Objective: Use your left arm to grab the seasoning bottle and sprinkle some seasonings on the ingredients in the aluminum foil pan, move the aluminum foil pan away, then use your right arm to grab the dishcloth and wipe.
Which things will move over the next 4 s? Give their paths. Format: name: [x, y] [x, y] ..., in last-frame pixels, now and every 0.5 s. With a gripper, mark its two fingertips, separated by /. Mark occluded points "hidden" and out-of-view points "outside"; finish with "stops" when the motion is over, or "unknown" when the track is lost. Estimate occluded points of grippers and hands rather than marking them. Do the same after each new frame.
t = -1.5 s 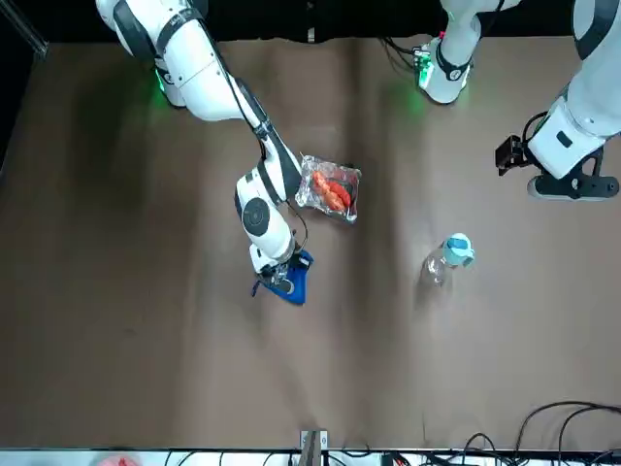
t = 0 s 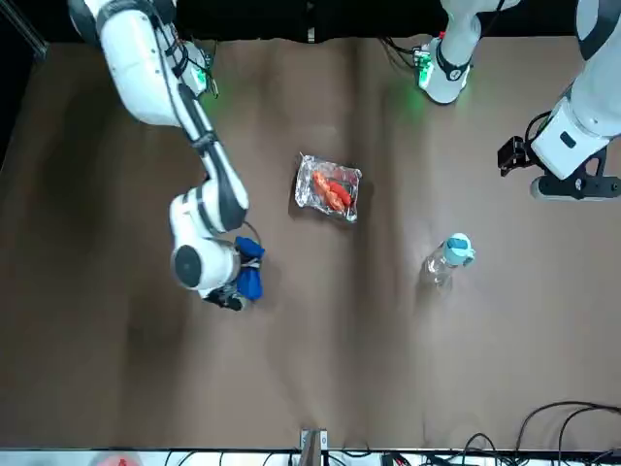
blue dishcloth: [248, 270] [203, 272] [171, 279] [162, 281] [155, 282] [158, 282] [161, 282] [164, 281] [167, 278]
left gripper: [260, 264]/[257, 260] [205, 268]/[202, 262] [172, 273]/[169, 267] [163, 274]/[160, 268] [156, 275]/[153, 269] [162, 276]/[159, 270] [168, 277]/[164, 270] [171, 275]/[169, 268] [170, 271]/[173, 263]

